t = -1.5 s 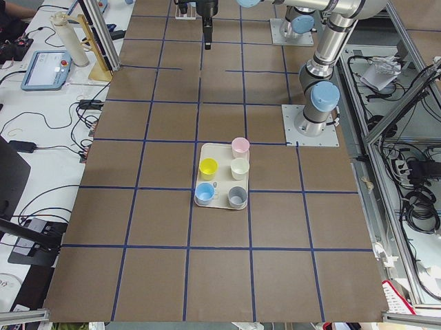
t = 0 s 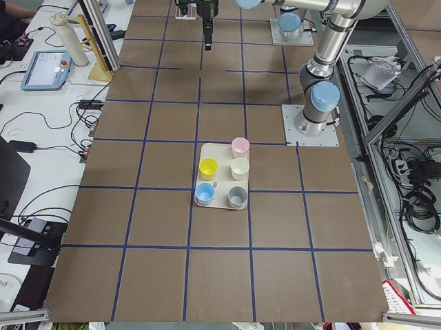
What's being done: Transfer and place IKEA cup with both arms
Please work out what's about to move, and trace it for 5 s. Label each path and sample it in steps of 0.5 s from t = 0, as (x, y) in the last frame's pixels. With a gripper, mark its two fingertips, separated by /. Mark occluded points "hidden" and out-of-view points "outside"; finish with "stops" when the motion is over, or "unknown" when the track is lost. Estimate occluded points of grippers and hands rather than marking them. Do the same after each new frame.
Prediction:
robot's left gripper: (208, 50)/(207, 36) (208, 51)/(207, 36) (207, 51)/(207, 37) (209, 53)/(208, 39) (209, 53)/(208, 39) (211, 48)/(210, 32) (217, 46)/(212, 26) (213, 41)/(206, 18) (215, 25)/(208, 4) (215, 22)/(208, 2) (213, 22)/(206, 3)

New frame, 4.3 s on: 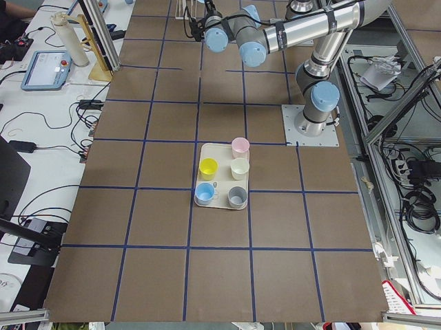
light blue cup: hidden (212, 0) (216, 1) (216, 1) (215, 1) (214, 1) (214, 1) (214, 1) (214, 2) (214, 19) (215, 61)
robot's left gripper: (216, 21)/outside (213, 22)/(205, 2) (214, 21)/(207, 2) (215, 17)/outside (218, 15)/outside (218, 9)/outside (216, 3)/(216, 1) (216, 2)/(216, 1) (216, 2)/(216, 2) (216, 18)/(216, 17) (215, 62)/(215, 61)
robot's right gripper: outside outside outside outside/(214, 0) outside outside outside outside outside outside outside

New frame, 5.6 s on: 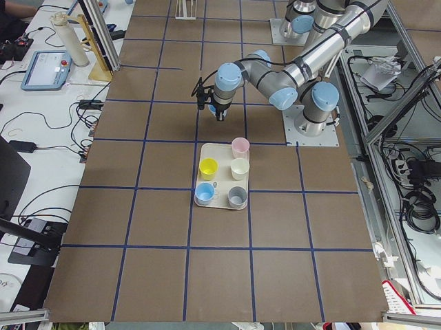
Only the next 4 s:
light blue cup: (216, 109) (214, 123) (211, 138) (210, 145) stops
robot's left gripper: (218, 114)/(218, 113) (213, 140)/(213, 140) (208, 149)/(208, 148) (208, 151)/(208, 150) (208, 154)/(209, 148) (202, 146)/(203, 128) (199, 98)/(200, 82) (209, 60)/(207, 47) (210, 54)/(208, 41)

